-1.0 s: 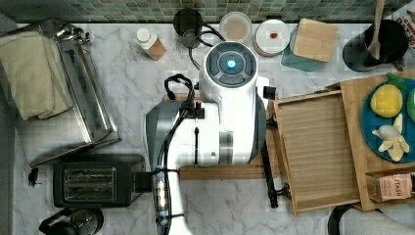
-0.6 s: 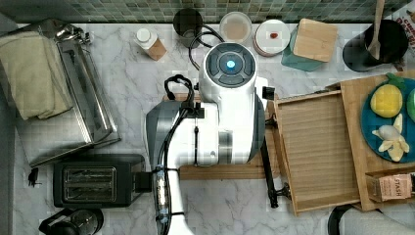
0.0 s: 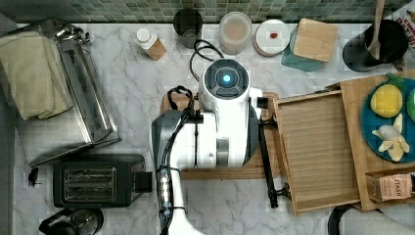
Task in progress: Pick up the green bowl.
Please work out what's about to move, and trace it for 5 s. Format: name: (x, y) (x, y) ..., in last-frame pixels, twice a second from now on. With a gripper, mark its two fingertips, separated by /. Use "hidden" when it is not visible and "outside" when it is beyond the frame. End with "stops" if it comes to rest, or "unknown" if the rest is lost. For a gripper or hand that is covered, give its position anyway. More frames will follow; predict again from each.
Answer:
gripper: (222, 119)/(219, 114) (224, 146)/(217, 137) (229, 161)/(212, 139) (226, 159)/(208, 135) (231, 166)/(213, 145) (236, 162)/(220, 140) (231, 168)/(214, 147) (229, 167)/(212, 147) (226, 164)/(216, 152) (222, 162)/(219, 158) (222, 166)/(219, 162)

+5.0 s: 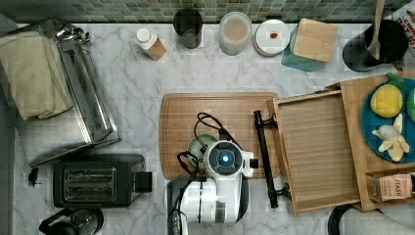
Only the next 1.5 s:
green bowl: (204, 150) (200, 148) (208, 128) (228, 112)
gripper: (222, 166)/(219, 162) (219, 167)/(216, 163) (228, 142)/(224, 137) (249, 130)/(245, 124)

